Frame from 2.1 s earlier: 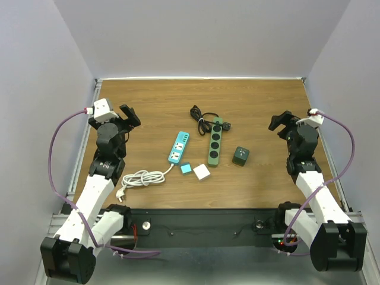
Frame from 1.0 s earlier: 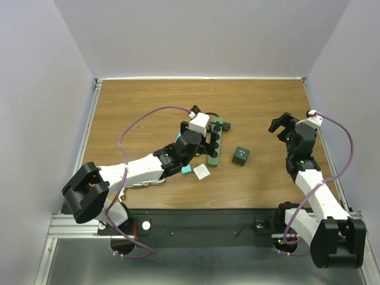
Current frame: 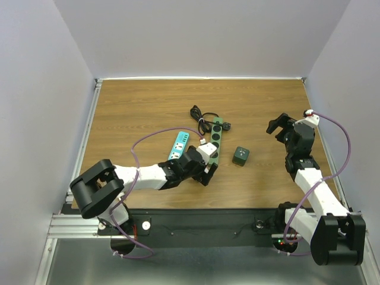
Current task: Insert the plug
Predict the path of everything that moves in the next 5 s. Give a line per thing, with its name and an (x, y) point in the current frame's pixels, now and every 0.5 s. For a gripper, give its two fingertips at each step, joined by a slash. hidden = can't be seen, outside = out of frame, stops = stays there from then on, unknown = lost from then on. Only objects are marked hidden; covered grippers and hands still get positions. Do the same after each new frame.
white plug adapter: (201, 172) hidden hidden (217, 141) (214, 137) (211, 133) (209, 125) (206, 126) (201, 132) (205, 138) (205, 144)
teal power strip with white cord: (179, 147) (179, 147) (179, 147) (179, 147) (179, 147) (179, 147) (179, 147) (179, 147) (179, 147) (186, 152) (190, 157)
robot's left gripper: (198, 163)/(212, 175) (199, 172)/(208, 179) (201, 168)/(212, 174) (209, 142)/(221, 143) (208, 142)/(220, 143) (208, 141)/(220, 144) (193, 140)/(210, 143) (157, 138)/(172, 132) (171, 140)/(183, 138) (190, 145)/(200, 145) (175, 134)/(187, 133)
robot's right gripper: (272, 120)/(290, 129) (271, 121)/(288, 130) (255, 112)/(270, 117) (229, 123)/(241, 128) (214, 133)/(225, 138) (208, 139)/(211, 140) (206, 124)/(209, 124) (202, 126)/(205, 123) (193, 136)/(196, 132) (200, 138)/(203, 134) (201, 145)/(205, 141)

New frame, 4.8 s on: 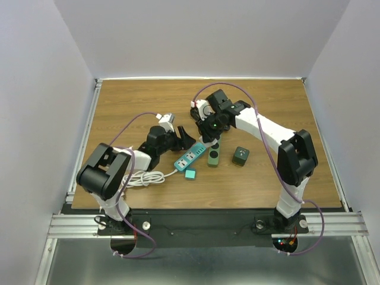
white plug adapter: (208, 141) (198, 150) (198, 153) (198, 153) (197, 153) (195, 153) stops
robot's left gripper: (184, 141)/(195, 140) (160, 135)/(173, 131) (153, 136)/(166, 132) (152, 137)/(166, 133) (152, 137)/(166, 133) (152, 138)/(166, 135) stops
robot's right gripper: (203, 141)/(207, 138) (190, 152)/(193, 148) (192, 156)/(196, 152) (192, 155)/(195, 151) (190, 156)/(194, 151) (189, 156)/(192, 151) (190, 154)/(194, 150) (191, 154)/(195, 150) (192, 156)/(196, 151) (190, 156)/(194, 152) (188, 156)/(192, 152)

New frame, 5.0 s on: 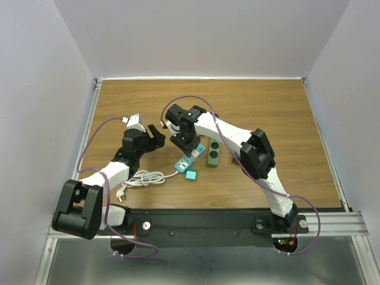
white plug adapter: (193, 153) (192, 153) (192, 154) (196, 149) (201, 144) (201, 142) (201, 140) (200, 139) (201, 138) (201, 138) hidden
small teal plug adapter: (191, 175) (191, 175) (191, 175) (191, 175) (191, 175) (191, 175) (191, 175) (191, 175) (191, 175) (201, 160) (208, 138)
teal power strip with white cord: (190, 158) (190, 158) (190, 159) (194, 153) (198, 147) (198, 146) stops
robot's left gripper: (150, 140)/(164, 136) (149, 142)/(163, 138) (149, 142)/(163, 138) (149, 142)/(163, 138) (150, 142)/(164, 138) (160, 142)/(175, 141) (177, 161)/(191, 162) (185, 167)/(201, 169) (189, 169)/(197, 171) (195, 161)/(204, 161) (204, 136)/(210, 132)
robot's right gripper: (188, 156)/(192, 152) (187, 157)/(191, 153) (187, 158)/(191, 154) (188, 155)/(192, 151) (198, 141)/(202, 138) (197, 141)/(204, 136) (199, 135)/(214, 127) (214, 136)/(232, 130) (217, 137)/(235, 131) (219, 134)/(238, 129) (213, 129)/(230, 124)

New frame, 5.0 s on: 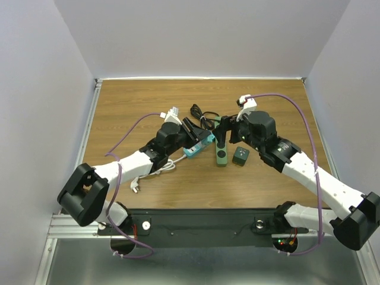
small teal plug adapter: (208, 138) (205, 139) hidden hidden (206, 129) hidden hidden hidden hidden hidden hidden
robot's left gripper: (204, 136)/(210, 132) (203, 136)/(207, 130) (202, 135)/(205, 128) (200, 136)/(202, 129) (197, 136)/(200, 129) (182, 135)/(192, 129) (175, 147)/(188, 142) (182, 146)/(195, 142) (191, 150)/(203, 146) (195, 150)/(206, 146) (169, 133)/(181, 130)
robot's right gripper: (213, 129)/(230, 124) (204, 133)/(220, 127) (200, 135)/(214, 129) (198, 135)/(206, 132) (199, 134)/(204, 132) (211, 132)/(217, 131) (212, 150)/(218, 149) (212, 146)/(218, 145) (209, 135)/(214, 134) (214, 129)/(219, 128) (209, 131)/(214, 130)

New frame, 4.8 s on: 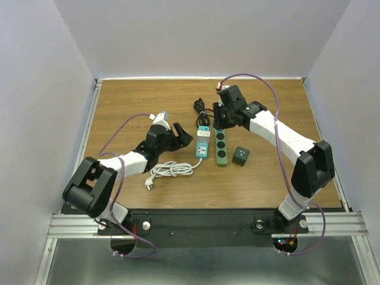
robot's left gripper: (180, 141)/(192, 138) (157, 133)/(170, 129) (154, 134)/(167, 130) (153, 134)/(166, 131) (153, 135)/(166, 131) (153, 136)/(166, 133) (152, 137)/(165, 134) stops
robot's right gripper: (215, 126)/(220, 125) (202, 144)/(208, 142) (199, 152)/(204, 151) (199, 152)/(204, 150) (201, 150)/(206, 149) (201, 150)/(206, 148) (200, 149)/(205, 148) (200, 143)/(205, 142) (200, 146)/(205, 145) (199, 148)/(204, 147) (198, 149)/(204, 148)

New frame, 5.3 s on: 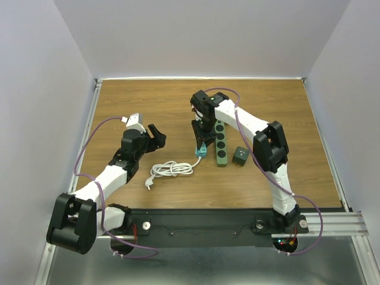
small teal plug adapter: (202, 148) (202, 148) (204, 145) (206, 143) (211, 139) (214, 137) hidden hidden hidden hidden (214, 126)
teal power strip with white cord: (202, 141) (202, 141) (204, 138) (206, 137) (211, 132) (214, 130) hidden hidden hidden hidden (216, 122)
green power strip with black cord: (220, 141) (220, 141) (220, 141) (220, 141) (223, 139) (224, 138) (225, 137) (225, 136) (225, 135) stops
robot's left gripper: (151, 139)/(165, 136) (151, 138)/(164, 135) (151, 139)/(165, 136) (152, 143)/(166, 140) (166, 142)/(180, 143) (193, 136)/(208, 139) (208, 136)/(223, 139) (208, 135)/(218, 137) (207, 131)/(213, 132) (207, 128)/(213, 129) (205, 126)/(210, 128)
robot's right gripper: (199, 149)/(204, 149) (200, 147)/(206, 146) (203, 144)/(208, 143) (205, 143)/(210, 142) (211, 137)/(216, 137) (212, 136)/(218, 136) (213, 133)/(218, 133) (213, 132)/(218, 132) (208, 127)/(219, 128) (216, 118)/(233, 120) (232, 109)/(249, 113)

